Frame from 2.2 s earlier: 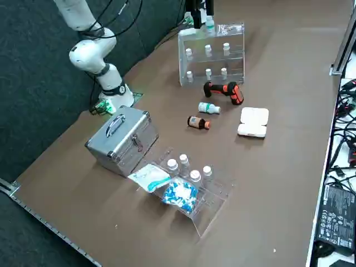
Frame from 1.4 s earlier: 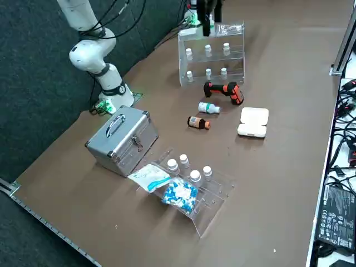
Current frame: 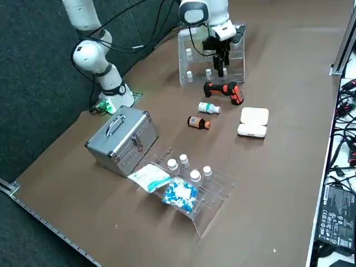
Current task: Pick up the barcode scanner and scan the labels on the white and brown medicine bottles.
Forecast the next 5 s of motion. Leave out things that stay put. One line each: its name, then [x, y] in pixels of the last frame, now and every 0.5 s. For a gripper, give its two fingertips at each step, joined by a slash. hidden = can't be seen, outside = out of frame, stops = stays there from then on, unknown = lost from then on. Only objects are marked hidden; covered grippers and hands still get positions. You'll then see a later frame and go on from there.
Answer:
gripper: [221, 77]/[227, 66] [214, 85]/[221, 74] [216, 89]/[222, 78] [216, 95]/[222, 84] [215, 96]/[223, 86] [215, 97]/[222, 87] [216, 96]/[222, 88] [217, 97]/[223, 89] [218, 98]/[223, 89] [219, 97]/[223, 91] [221, 96]/[225, 91]

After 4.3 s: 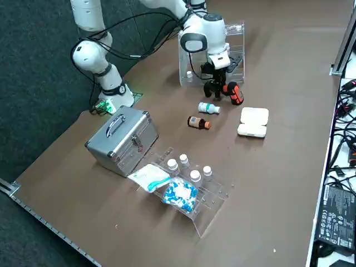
black and orange barcode scanner: [225, 92] [227, 89] [228, 87] [220, 84] [211, 82] [202, 80] [198, 83] [194, 84] [193, 85] stops
gripper: [218, 98]/[224, 90] [221, 96]/[224, 92] [222, 91]/[225, 86] [217, 85]/[221, 81] [204, 82]/[208, 78] [194, 86]/[199, 81] [190, 87]/[195, 83] [188, 88]/[193, 84] stops

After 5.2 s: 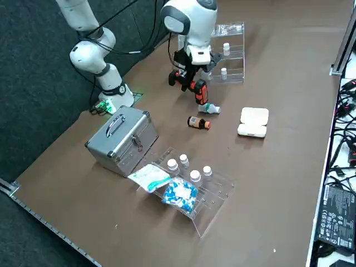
black and orange barcode scanner: [190, 86] [185, 94] [183, 98] [182, 100] [182, 102] [182, 102] [182, 103] [182, 103] [193, 96] [206, 88] [218, 80]
gripper: [184, 90]/[189, 85] [178, 98]/[182, 93] [175, 101]/[181, 96] [175, 103]/[181, 98] [176, 105]/[181, 100] [175, 106]/[181, 101] [175, 107]/[180, 101] [176, 106]/[181, 100] [191, 92]/[195, 85] [205, 82]/[209, 77] [214, 83]/[217, 78]

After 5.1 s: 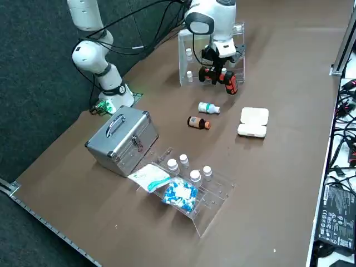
black and orange barcode scanner: [220, 79] [220, 82] [221, 85] [221, 88] [221, 89] stops
gripper: [214, 85]/[218, 80] [214, 89]/[217, 84] [214, 90]/[217, 85] [216, 92]/[219, 87] [216, 94]/[219, 89] [216, 94]/[218, 90] [215, 96]/[218, 91] [214, 96]/[217, 91] [213, 97]/[219, 86] [215, 92]/[221, 81] [220, 79]/[226, 68]

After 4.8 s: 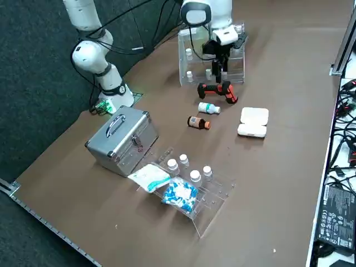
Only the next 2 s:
gripper: [219, 83]/[225, 72] [221, 75]/[227, 63] [214, 53]/[222, 40] [207, 46]/[216, 33] [192, 37]/[203, 25]

